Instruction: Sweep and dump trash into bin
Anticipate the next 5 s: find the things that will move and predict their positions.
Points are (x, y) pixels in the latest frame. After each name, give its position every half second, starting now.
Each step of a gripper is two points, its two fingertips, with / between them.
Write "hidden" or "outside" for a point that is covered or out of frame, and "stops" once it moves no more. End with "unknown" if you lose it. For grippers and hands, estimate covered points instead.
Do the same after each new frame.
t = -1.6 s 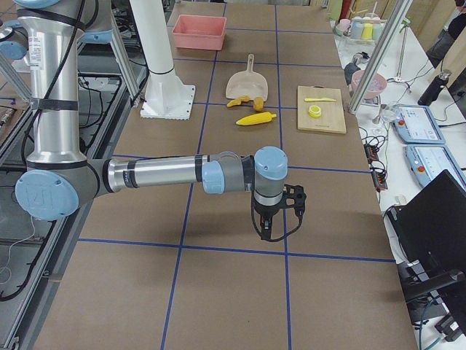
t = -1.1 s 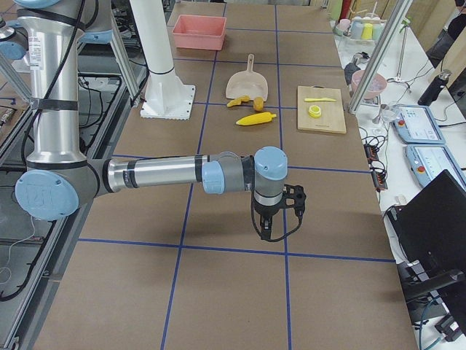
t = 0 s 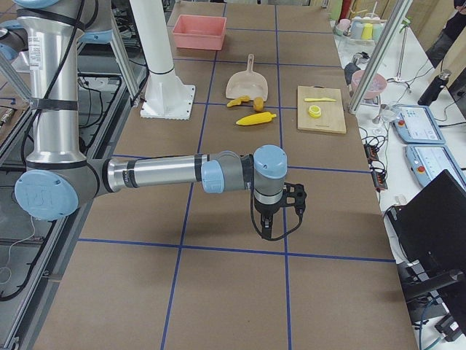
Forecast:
robot's left gripper: outside/(256, 6) (263, 7)/(255, 12) (263, 16)/(253, 21) (261, 26)/(247, 28) (258, 40)/(244, 40) (259, 50)/(245, 50) (256, 58)/(241, 58) (258, 61)/(243, 62) (257, 64)/(243, 65) (255, 67)/(241, 67) (254, 66)/(239, 66)
robot's right gripper: (266, 211)/(266, 235) (270, 199)/(269, 223) (265, 168)/(265, 189) (251, 154)/(253, 172) (244, 157)/(247, 174) (242, 159)/(245, 175) (239, 159)/(241, 176) (237, 158)/(238, 174) (235, 162)/(236, 175) (232, 168)/(233, 174) (232, 169)/(232, 174)

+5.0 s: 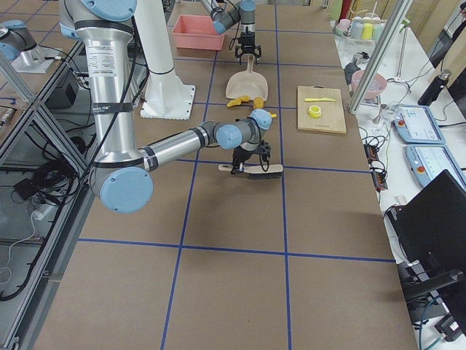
beige hand brush with black bristles: (253, 171) (255, 159) (260, 144) (261, 131) (256, 128) (253, 124) (253, 119) (252, 113) (249, 107) (247, 100) (244, 96)
yellow toy corn cob: (256, 119) (256, 119) (256, 119) (256, 119) (257, 118) (256, 117) (254, 115) (252, 112) (250, 106) (248, 100) (247, 94)
tan toy ginger root: (238, 101) (238, 101) hidden hidden hidden (238, 101) (238, 101) (238, 101) hidden hidden (238, 87)
brown toy potato: (258, 104) hidden hidden hidden hidden hidden hidden (257, 101) (254, 97) (252, 92) (254, 88)
robot's right gripper: (232, 169)/(232, 173) (233, 158)/(233, 163) (244, 138)/(244, 143) (239, 129)/(239, 133) (234, 124)/(234, 128) (234, 123)/(235, 127) (234, 120)/(235, 124) (233, 111)/(234, 115) (229, 105)/(229, 109) (227, 98)/(228, 102) (224, 94)/(224, 98)

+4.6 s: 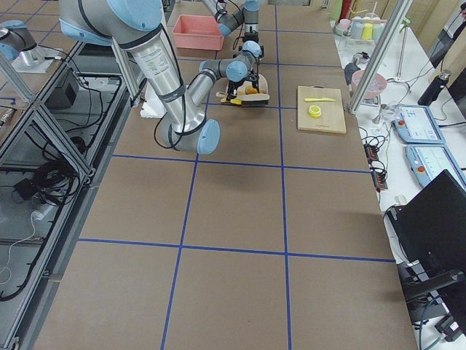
beige hand brush with black bristles: (246, 98) (243, 95) (242, 91) (240, 87) (239, 82) (238, 78) (238, 74) (246, 78) (254, 90) (259, 104) (259, 123)
beige dustpan: (248, 82) (248, 82) (248, 82) (248, 82) (248, 82) (248, 82) (248, 82) (248, 82) (250, 82) (253, 82) (253, 73)
yellow toy corn cob: (248, 98) (247, 92) (246, 91) (246, 91) (245, 90) (246, 90) (246, 89) (246, 89) (250, 88) (253, 89) (253, 79)
brown toy potato: (251, 91) (255, 86) hidden hidden hidden hidden (252, 81) hidden (254, 81) hidden hidden
robot's right gripper: (227, 97)/(227, 100) (223, 94)/(223, 98) (223, 89)/(223, 93) (223, 86)/(223, 90) (223, 82)/(223, 86) (222, 79)/(222, 83) (223, 69)/(223, 73) (229, 73)/(228, 77) (235, 88)/(234, 93) (237, 103)/(237, 107) (241, 122)/(241, 126)

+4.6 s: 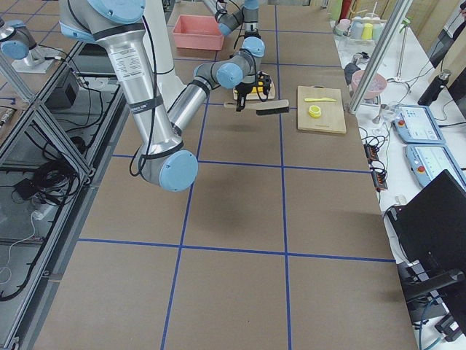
beige hand brush with black bristles: (260, 107) (258, 128) (257, 148) (252, 166) (245, 182) (238, 196) (230, 200) (223, 203) (217, 203) (214, 203) (212, 203)
beige dustpan: (254, 82) (253, 70) (252, 57) (250, 43) (248, 29) (243, 15) (225, 8) (209, 4) (195, 4) (189, 6) (184, 7)
yellow toy corn cob: (254, 89) (253, 76) (252, 63) (251, 48) (249, 33) (245, 18) (227, 11) (211, 7) (197, 6) (192, 9) (190, 13)
tan toy ginger root: hidden hidden (240, 54) (239, 46) (238, 30) (235, 16) (217, 8) (200, 3) (186, 3) (181, 6) (179, 10)
brown toy potato: hidden hidden (252, 49) (250, 41) (246, 27) (240, 13) (223, 6) (206, 2) (193, 1) (188, 3) (187, 6)
robot's left gripper: (252, 68)/(247, 68) (252, 62)/(247, 62) (247, 48)/(242, 49) (240, 32)/(235, 33) (236, 17)/(232, 19) (226, 8)/(222, 9) (206, 0)/(203, 1) outside outside outside outside
robot's right gripper: (238, 107)/(238, 111) (241, 128)/(241, 132) (237, 149)/(238, 153) (226, 168)/(226, 173) (218, 186)/(218, 192) (215, 195)/(215, 200) (209, 199)/(209, 205) (198, 198)/(197, 203) (194, 198)/(193, 204) (191, 198)/(190, 204) (190, 198)/(189, 204)

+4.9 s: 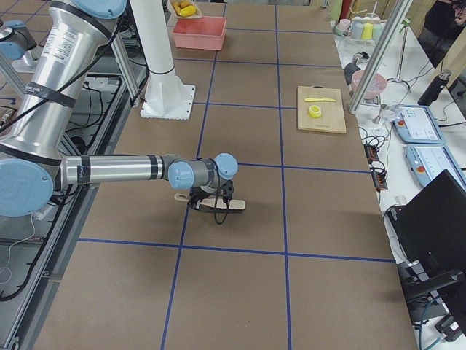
beige dustpan: (184, 7) (183, 7) (182, 7) (186, 7) (203, 7) (221, 9) (238, 22) (242, 40) (247, 62) (250, 74) (250, 79)
yellow toy corn cob: (187, 11) (199, 19) (210, 27) (218, 33) stops
tan toy ginger root: (177, 8) (187, 17) (197, 27) (204, 34) stops
brown toy potato: (184, 4) (195, 14) (205, 23) (213, 30) stops
robot's left gripper: outside outside outside outside outside outside (232, 7)/(228, 9) (239, 30)/(234, 30) (249, 52)/(243, 52) (256, 63)/(251, 63) (255, 67)/(250, 66)
robot's right gripper: (190, 198)/(189, 204) (190, 194)/(189, 206) (191, 192)/(189, 206) (193, 186)/(191, 206) (199, 179)/(198, 200) (214, 180)/(212, 201) (232, 184)/(229, 206) (244, 200)/(239, 224) (249, 214)/(247, 238) stops

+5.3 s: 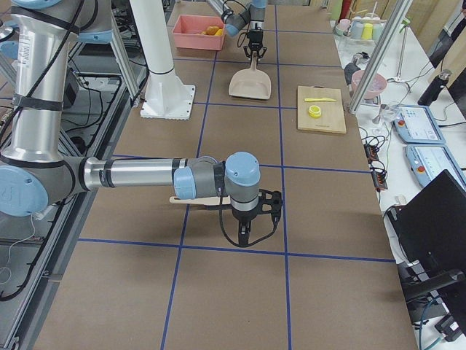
robot's left gripper: (254, 67)/(249, 67) (256, 67)/(247, 66) (260, 60)/(246, 59) (266, 33)/(251, 35) (265, 16)/(255, 21) (260, 7)/(258, 14) (258, 2)/(258, 8) outside/(257, 3) stops

